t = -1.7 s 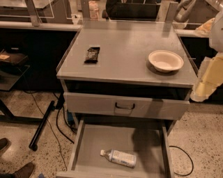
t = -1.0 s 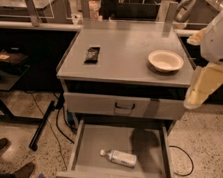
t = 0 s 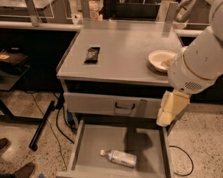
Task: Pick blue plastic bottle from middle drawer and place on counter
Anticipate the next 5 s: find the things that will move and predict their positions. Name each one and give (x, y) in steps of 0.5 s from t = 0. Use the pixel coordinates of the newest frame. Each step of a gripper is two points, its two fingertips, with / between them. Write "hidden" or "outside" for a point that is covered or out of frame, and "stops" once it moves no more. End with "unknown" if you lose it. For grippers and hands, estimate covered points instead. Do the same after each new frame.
robot gripper with yellow fingers: (162, 123)/(163, 64) (159, 134)/(159, 78) (155, 145)/(155, 91) (148, 151)/(149, 101) (138, 159)/(140, 114) (136, 161)/(137, 117) (128, 165)/(130, 124) (123, 167)/(127, 131) (125, 167)/(130, 136) (126, 168)/(133, 140) (126, 168)/(133, 141)

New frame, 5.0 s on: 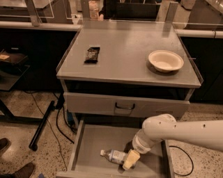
robot gripper with yellow fingers: (126, 168)/(133, 141) (128, 168)/(135, 144) (127, 168)/(135, 145) (126, 169)/(134, 146) (125, 170)/(134, 146) (125, 171)/(134, 147) (125, 172)/(134, 148) (124, 173)/(133, 149) (125, 169)/(132, 152) (126, 166)/(131, 154) (126, 165)/(130, 155)

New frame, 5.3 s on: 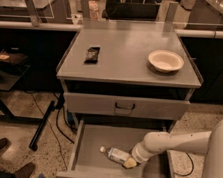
clear plastic bottle with blue label: (119, 156) (119, 153) (119, 151) (119, 149) (119, 149) (121, 146) (122, 141) (126, 136) (132, 128) (138, 119) (144, 109)
robot gripper with yellow fingers: (126, 165)/(130, 155) (125, 164)/(130, 154) (125, 163)/(130, 152) (125, 162)/(131, 151) (125, 162)/(131, 151) (126, 159)/(132, 148) (127, 155)/(134, 143) (130, 151)/(138, 138) (135, 143)/(143, 130) (141, 134)/(149, 121) (147, 125)/(156, 111)

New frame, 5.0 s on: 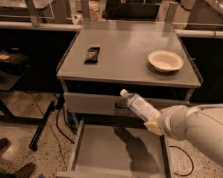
clear plastic bottle with blue label: (144, 109) (144, 107) (146, 100) (147, 91) (148, 80) (147, 72) (146, 64) (141, 58) (136, 56) (131, 54) (127, 54)
robot gripper with yellow fingers: (147, 125)/(156, 111) (147, 123)/(156, 109) (148, 116)/(158, 102) (149, 108)/(159, 93) (150, 96)/(160, 82) (149, 87)/(159, 74) (148, 79)/(158, 66) (142, 72)/(151, 60) (137, 69)/(146, 57) (132, 65)/(140, 54) (128, 64)/(137, 54)

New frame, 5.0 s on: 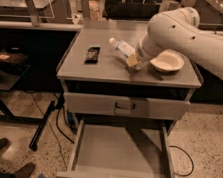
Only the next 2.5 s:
robot gripper with yellow fingers: (128, 64)/(137, 54) (127, 64)/(135, 54) (126, 64)/(134, 54) (126, 64)/(134, 54) (122, 67)/(141, 52) (117, 69)/(148, 50)

